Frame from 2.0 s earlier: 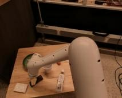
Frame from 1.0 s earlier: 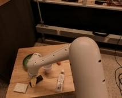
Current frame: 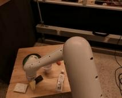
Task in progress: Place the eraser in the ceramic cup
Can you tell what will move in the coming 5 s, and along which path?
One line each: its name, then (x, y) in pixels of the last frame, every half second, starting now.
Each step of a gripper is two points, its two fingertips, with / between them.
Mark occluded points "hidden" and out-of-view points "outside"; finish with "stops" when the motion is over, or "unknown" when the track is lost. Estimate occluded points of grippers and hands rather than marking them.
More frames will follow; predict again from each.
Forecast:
black eraser: (36, 81) (36, 80) (36, 79) (36, 78) (36, 77) (36, 76) (36, 75) (36, 74) (36, 73) (36, 72) (36, 72)
robot's right gripper: (31, 89)/(27, 76) (32, 87)/(29, 79) (31, 84)/(31, 83) (30, 82)/(30, 81) (31, 80)/(31, 79) (30, 79)/(28, 74) (30, 77)/(29, 75) (30, 73)/(29, 71) (29, 72)/(28, 70) (29, 72)/(28, 70) (30, 74)/(28, 69)

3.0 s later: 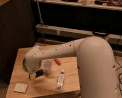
black eraser: (36, 75) (36, 74) (36, 73) (36, 72) (36, 72) (36, 71) (36, 70) (35, 70) (35, 69) (35, 68) (35, 67)
robot's right gripper: (30, 77)/(29, 75) (30, 73)/(29, 71) (29, 72)/(28, 70) (29, 72)/(28, 70) (30, 74)/(28, 69) (29, 72)/(29, 70) (30, 72)/(29, 71) (30, 72)/(29, 70) (30, 72)/(29, 70) (30, 71)/(29, 70) (29, 70)/(28, 69)

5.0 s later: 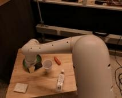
black eraser: (35, 67) (36, 67) (37, 67) (37, 67) (38, 66) (39, 66) (40, 66) (40, 65) (41, 65) (42, 65) (43, 65)
robot's right gripper: (29, 70)/(28, 69) (29, 65)/(28, 64) (34, 64)/(34, 63) (32, 64)/(31, 63) (34, 65)/(33, 64) (35, 65)/(34, 64) (33, 65)/(33, 64) (35, 66)/(34, 64) (36, 65)/(35, 64) (37, 65)/(37, 64) (36, 65)/(36, 64)

